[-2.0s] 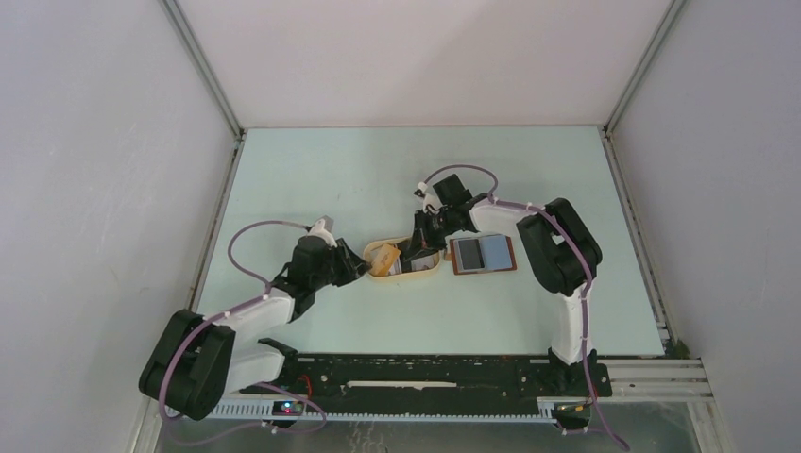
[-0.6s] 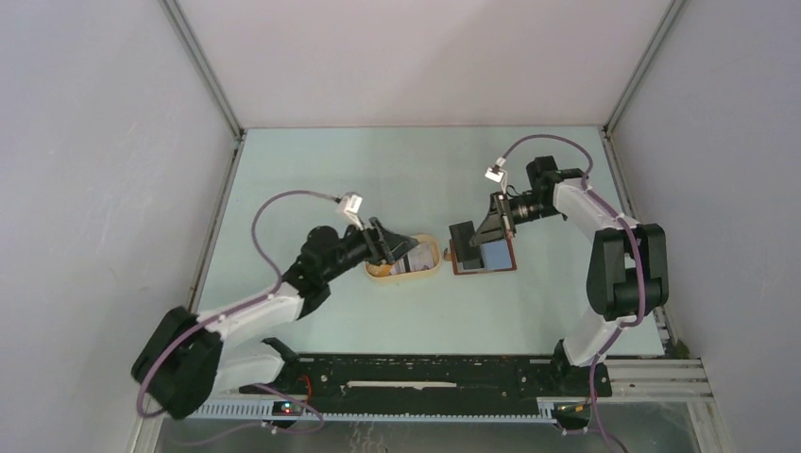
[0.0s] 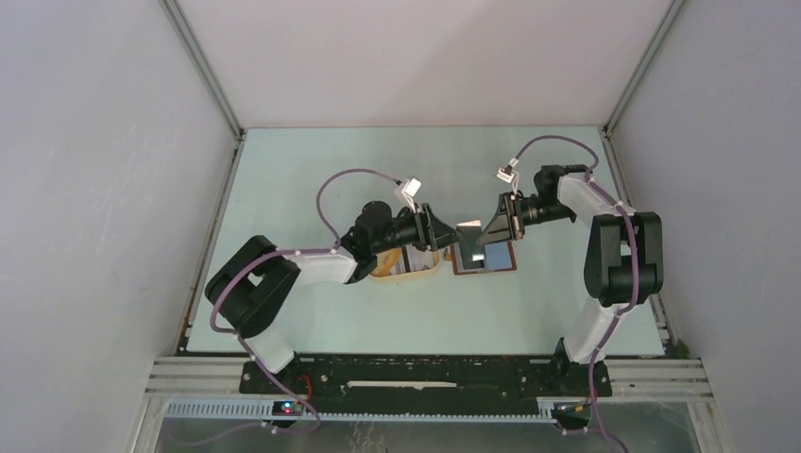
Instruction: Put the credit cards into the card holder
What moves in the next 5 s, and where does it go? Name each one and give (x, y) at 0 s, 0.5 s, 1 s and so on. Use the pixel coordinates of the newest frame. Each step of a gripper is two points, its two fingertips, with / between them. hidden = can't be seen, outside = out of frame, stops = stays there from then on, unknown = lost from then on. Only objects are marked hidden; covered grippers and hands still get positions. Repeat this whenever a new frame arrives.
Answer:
black credit card: (472, 241) (472, 243) (473, 240) (471, 244) (472, 246) (474, 247) (475, 250) (476, 254) stops
robot's left gripper: (455, 234)/(464, 235) (467, 237)/(467, 237) (468, 234)/(468, 234) (468, 241)/(468, 241) (470, 240)/(470, 240) (470, 242)/(470, 242) (472, 244)/(472, 244) (477, 249)/(477, 249) stops
robot's right gripper: (477, 241)/(477, 241) (477, 244)/(477, 244) (513, 238)/(515, 239) (505, 243)/(510, 243) (504, 250)/(508, 250) stops

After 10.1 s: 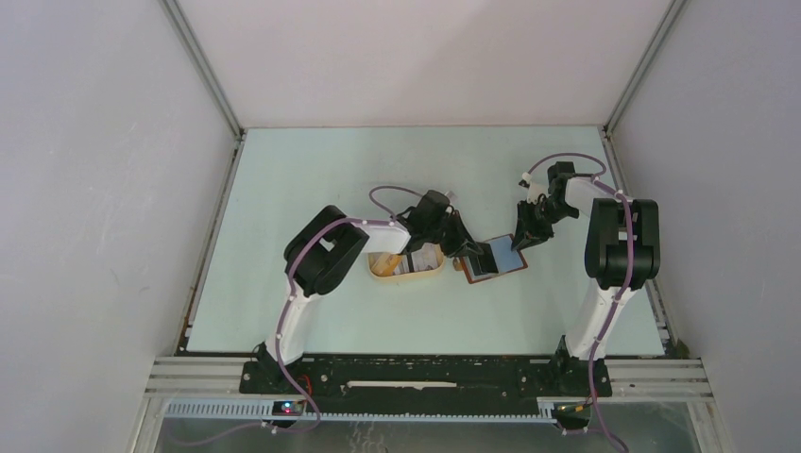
black credit card: (483, 258) (485, 257) (487, 256) (489, 255) (489, 255) (489, 255) (490, 255) (490, 255) (494, 255) (500, 254) (501, 253)
robot's right gripper: (513, 248)/(516, 249) (513, 248)/(516, 249) (512, 248)/(516, 249) (511, 245)/(521, 245) (494, 240)/(494, 240) (481, 261)/(481, 261) (480, 260)/(480, 260) (480, 261)/(480, 261) (491, 259)/(491, 259) (504, 251)/(504, 251) (511, 232)/(511, 232)

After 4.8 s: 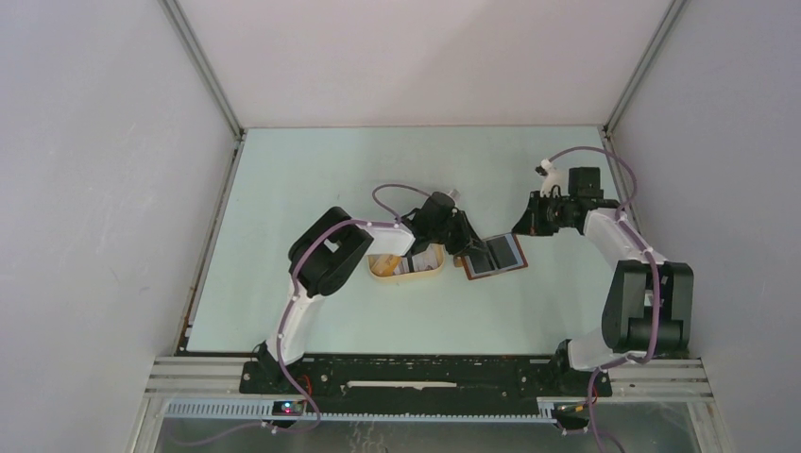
black credit card: (501, 253) (501, 253) (501, 253) (501, 253) (501, 253) (500, 252) (499, 252) (497, 250) (488, 252) (477, 259) (468, 264)
robot's left gripper: (484, 250)/(486, 249) (482, 248)/(482, 248) (486, 247)/(486, 247) (488, 247)/(488, 247) (489, 249)/(489, 248) (489, 250)/(490, 249) (488, 245)/(491, 244) (466, 223)/(470, 223) (429, 209)/(437, 209) (408, 212)/(418, 211) (380, 218)/(397, 217)
robot's right gripper: (512, 231)/(512, 231) (512, 242)/(512, 242) (513, 245)/(517, 246) (511, 246)/(514, 247) (511, 248)/(514, 248) (506, 247)/(509, 248) (507, 245)/(509, 246) (501, 247)/(503, 248) (487, 251)/(489, 251) (475, 254)/(479, 255) (467, 260)/(473, 259)

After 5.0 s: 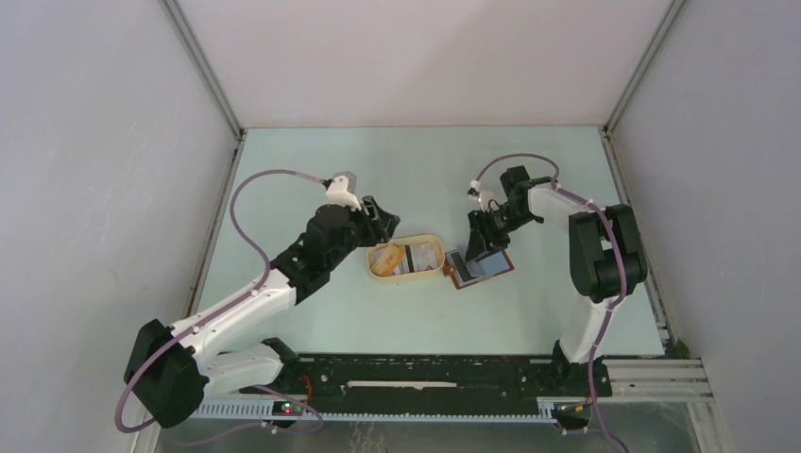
robot's left gripper: (380, 219)/(396, 217) (372, 218)/(397, 215) (366, 232)/(391, 228) (364, 263)/(378, 260) (370, 260)/(379, 258) (374, 261)/(382, 259) (376, 262)/(384, 259) (374, 260)/(385, 256) stops
robot's right gripper: (466, 261)/(473, 260) (459, 260)/(475, 251) (471, 193)/(484, 182) (411, 251)/(420, 249) (408, 252)/(414, 252) (407, 255)/(408, 255) (399, 258)/(406, 258) (395, 260)/(402, 261) (390, 258)/(396, 259) stops

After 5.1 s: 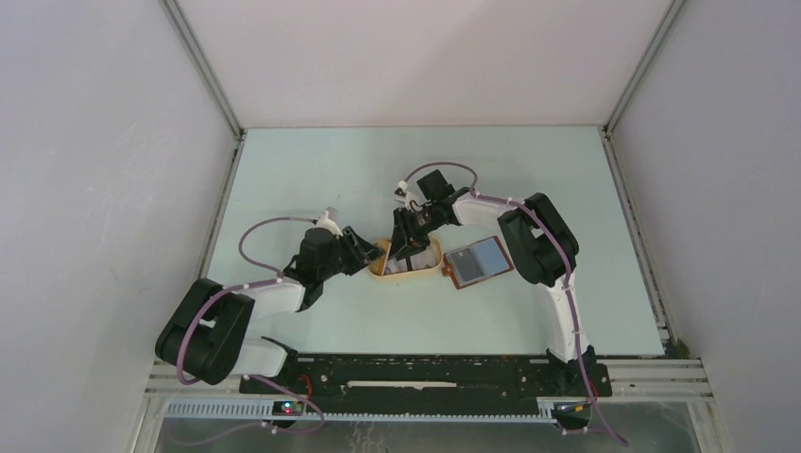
silver-white credit card: (404, 260) (404, 260) (404, 260) (404, 260) (404, 260) (404, 260) (404, 260) (404, 259) (403, 257) (405, 254) (417, 249)
robot's right gripper: (386, 259)/(392, 260) (386, 260)/(392, 261) (389, 263)/(395, 265) (391, 258)/(398, 259) (397, 256)/(402, 258) (398, 257)/(404, 258) (400, 258)/(405, 259) (402, 259)/(404, 259) (404, 259)/(404, 259) (411, 253)/(411, 253) (424, 246)/(424, 246)

